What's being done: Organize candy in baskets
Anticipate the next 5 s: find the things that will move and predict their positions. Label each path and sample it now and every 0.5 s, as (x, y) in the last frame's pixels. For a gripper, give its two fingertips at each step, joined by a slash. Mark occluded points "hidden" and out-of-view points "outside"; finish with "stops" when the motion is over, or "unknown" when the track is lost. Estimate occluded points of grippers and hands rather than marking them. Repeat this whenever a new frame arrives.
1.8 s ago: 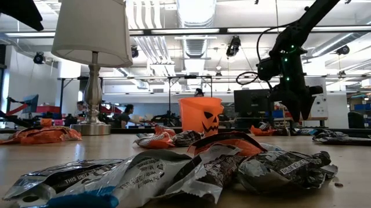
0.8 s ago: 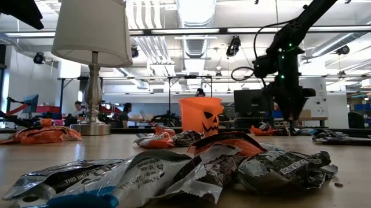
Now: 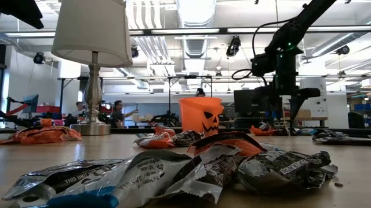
small dark-wrapped candy: (265, 127) (265, 127) (265, 127) (265, 127) (265, 127) (264, 127) (263, 125) (256, 110) (252, 91) (249, 69) (226, 44)
robot's left gripper: (41, 27)/(40, 19) (40, 27)/(39, 19) (40, 27)/(38, 19) (34, 27)/(32, 19) (34, 27)/(32, 19) (35, 26)/(31, 17) (35, 26)/(31, 17) (35, 25)/(31, 17) (39, 25)/(37, 16) (38, 25)/(37, 16) (54, 13)/(53, 2)
robot's right gripper: (279, 119)/(291, 120) (259, 116)/(271, 118) (255, 119)/(266, 121) (255, 124)/(267, 125) (257, 124)/(268, 125) (260, 129)/(267, 129) (263, 128)/(263, 128) (258, 111)/(258, 111) (266, 80)/(266, 81) (253, 67)/(253, 67) (229, 40)/(229, 40)

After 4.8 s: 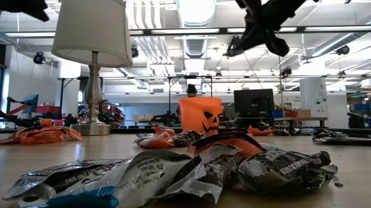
small dark-wrapped candy: (232, 53) (217, 30) hidden hidden hidden hidden hidden hidden hidden hidden hidden
robot's left gripper: (46, 19)/(45, 9) (59, 5)/outside outside outside outside outside outside outside outside outside outside
robot's right gripper: (237, 51)/(237, 51) (221, 28)/(221, 29) outside outside outside outside outside outside outside outside outside/(229, 9)

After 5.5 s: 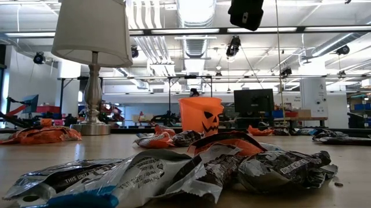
orange and silver wrapped candy: (64, 133) (64, 133) (64, 133) (64, 133) (64, 133) (64, 133) (64, 133) (64, 133) (67, 133) (68, 132) (73, 119)
robot's left gripper: outside outside outside (14, 37)/(18, 29) (55, 59)/(59, 57) (70, 67)/(71, 66) (67, 84)/(67, 85) (63, 113)/(62, 116) (64, 126)/(61, 131) (55, 132)/(53, 135) (60, 126)/(60, 126)
robot's right gripper: outside/(232, 12) outside/(232, 12) outside/(232, 12) outside/(232, 12) outside/(230, 10) outside/(230, 10) outside/(230, 11) outside/(229, 15) outside/(225, 14) (217, 2)/(221, 16) (216, 3)/(221, 16)

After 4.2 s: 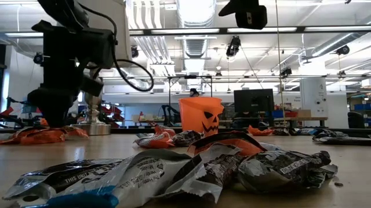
orange and silver wrapped candy: (69, 133) (68, 131) (77, 111) (94, 83) (124, 46) (151, 17) (164, 15) (167, 20) (165, 20) (164, 17) (167, 13)
robot's left gripper: (60, 129)/(57, 134) (56, 132)/(55, 132) (57, 119)/(57, 119) (81, 84)/(81, 84) (121, 47)/(121, 47) (146, 19)/(146, 19) (160, 21)/(160, 21) (161, 24)/(161, 24) (158, 30)/(158, 30) (158, 19)/(158, 19) (162, 18)/(162, 18)
robot's right gripper: outside/(222, 14) (216, 2)/(221, 16) (215, 6)/(219, 19) (219, 0)/(224, 14) outside/(198, 3) outside/(189, 4) outside (169, 2)/(177, 14) outside/(176, 9) outside/(178, 14) (171, 4)/(177, 14)

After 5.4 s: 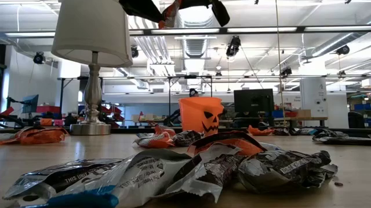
orange and silver wrapped candy: (169, 14) (169, 14) (169, 14) (169, 15) (174, 25) (191, 50) (202, 68) hidden hidden hidden hidden
robot's left gripper: (163, 22)/(163, 22) (163, 22)/(163, 22) (163, 23)/(163, 23) (163, 23)/(163, 23) (160, 28)/(160, 26) (150, 37)/(150, 36) (143, 42)/(143, 41) (143, 42)/(143, 41) (142, 43)/(141, 42) (135, 47)/(134, 46) (134, 48)/(133, 47)
robot's right gripper: (174, 9)/(174, 9) (171, 3)/(175, 10) (172, 6)/(174, 8) (173, 7)/(173, 7) (178, 18)/(178, 19) (192, 44)/(192, 44) (202, 63)/(202, 63) (201, 82)/(203, 83) (192, 58)/(196, 63) (207, 16)/(209, 27) outside/(228, 12)

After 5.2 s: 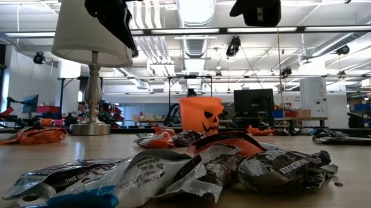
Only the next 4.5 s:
blue and white wrapped candy: (267, 152) (267, 152) (267, 152) (267, 152) (267, 153) (268, 154) (269, 154) (270, 148) (265, 128) (309, 38)
robot's left gripper: (134, 48)/(132, 48) (125, 49)/(121, 46) stops
robot's right gripper: outside/(234, 14) (251, 39)/(255, 55) (266, 95)/(270, 109) (263, 116)/(266, 129) (265, 135)/(268, 143) (267, 142)/(270, 147) (275, 155)/(277, 158) (278, 156)/(279, 156) (284, 131)/(284, 131) (345, 10)/(345, 10)

